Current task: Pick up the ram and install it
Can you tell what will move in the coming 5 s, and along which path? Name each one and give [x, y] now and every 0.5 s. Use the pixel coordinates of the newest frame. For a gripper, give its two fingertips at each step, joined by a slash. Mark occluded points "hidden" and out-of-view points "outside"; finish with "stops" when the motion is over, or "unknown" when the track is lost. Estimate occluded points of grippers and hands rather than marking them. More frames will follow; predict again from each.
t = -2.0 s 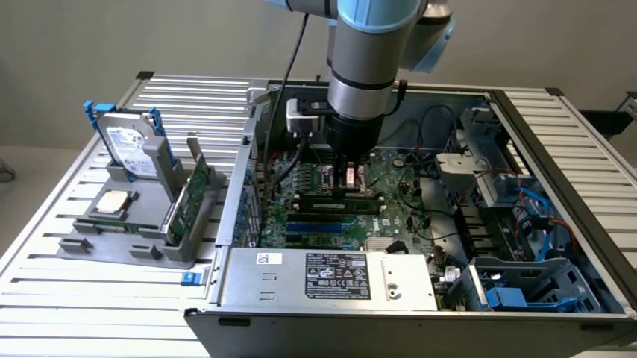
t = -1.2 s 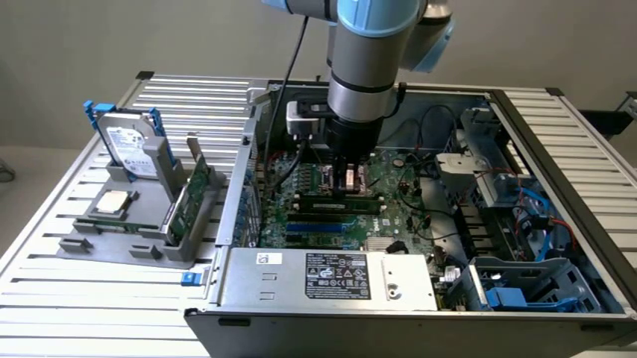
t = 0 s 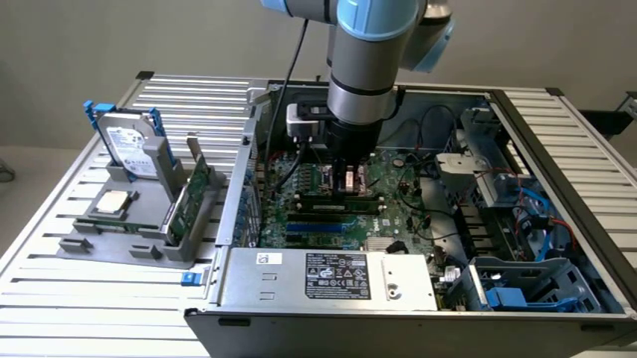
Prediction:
gripper: [337, 198]/[337, 199] [337, 199]/[337, 199] [337, 196]/[337, 196] [339, 190]/[339, 190] [344, 187]/[344, 187] stops

